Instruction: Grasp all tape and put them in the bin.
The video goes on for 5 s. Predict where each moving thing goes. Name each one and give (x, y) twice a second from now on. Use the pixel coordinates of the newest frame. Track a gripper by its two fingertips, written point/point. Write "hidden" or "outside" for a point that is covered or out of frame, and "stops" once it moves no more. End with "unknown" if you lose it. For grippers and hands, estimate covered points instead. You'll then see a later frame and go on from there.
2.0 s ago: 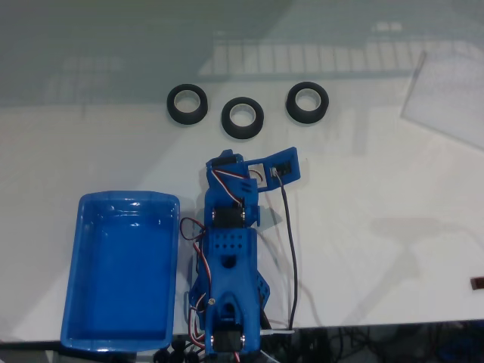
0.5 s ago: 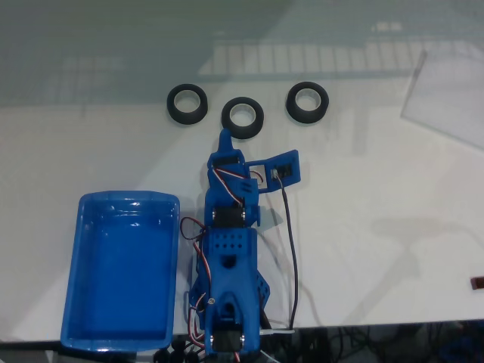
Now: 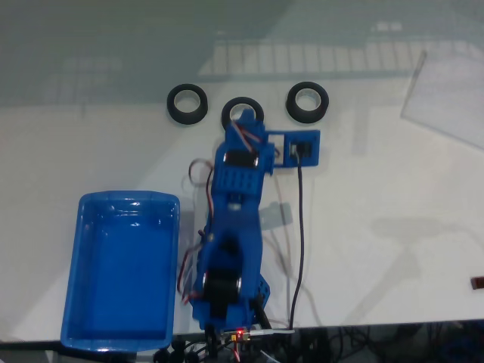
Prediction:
black tape roll: (243, 118) hidden hidden hidden hidden hidden (159, 141) (118, 208) (118, 251) (120, 259) (120, 259)
gripper: (255, 135)/(232, 131) (257, 128)/(237, 125) (252, 135)/(235, 133) (252, 132)/(247, 132) (253, 128)/(249, 127) (235, 118)/(231, 118) (176, 147)/(172, 150) (135, 207)/(133, 211) (136, 234)/(134, 252) (114, 196)/(98, 230) (165, 117)/(134, 132)

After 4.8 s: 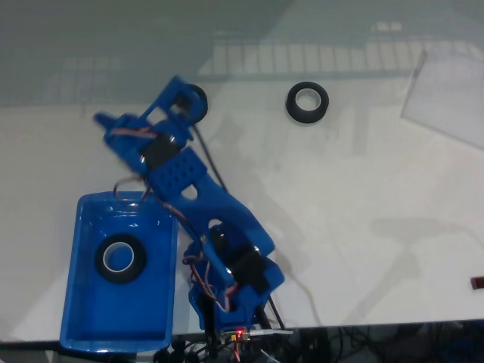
black tape roll: (187, 104) (187, 104) (187, 105) (188, 106) (188, 107) hidden hidden (91, 160) (98, 186) (107, 218) (116, 251)
gripper: (134, 135)/(104, 158) (192, 116)/(162, 125) (207, 119)/(180, 123) (206, 121)/(183, 125) (203, 119)/(199, 120) (203, 85)/(199, 86) (163, 82)/(159, 83) (119, 139)/(115, 142) (99, 213)/(98, 218) (124, 234)/(124, 238) (128, 231)/(127, 256)

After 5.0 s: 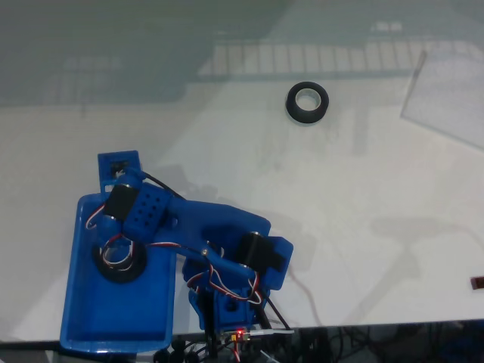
black tape roll: (307, 103) (307, 103) (307, 103) (307, 103) (307, 103) (307, 103) (307, 103) (307, 103) hidden hidden (112, 181)
gripper: (128, 231)/(127, 256) (122, 181)/(100, 219) (223, 83)/(186, 74) (289, 98)/(262, 77) (296, 115)/(275, 95) (299, 122)/(282, 106) (301, 117)/(298, 114) (298, 108)/(295, 105) (227, 103)/(223, 102) (154, 132)/(149, 134) (123, 183)/(120, 187)

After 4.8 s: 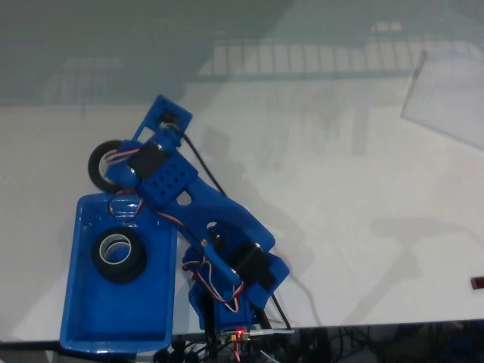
black tape roll: (114, 167) (108, 201) (102, 234) (95, 268) (109, 295) (113, 314) stops
gripper: (133, 170)/(130, 174) (108, 217)/(107, 222) (110, 238)/(109, 244) (111, 247)/(112, 257) (96, 228)/(93, 257) (157, 91)/(135, 102) (231, 94)/(207, 94) (245, 115)/(231, 114) (245, 130)/(245, 130) (244, 144)/(244, 144) (244, 144)/(244, 144)

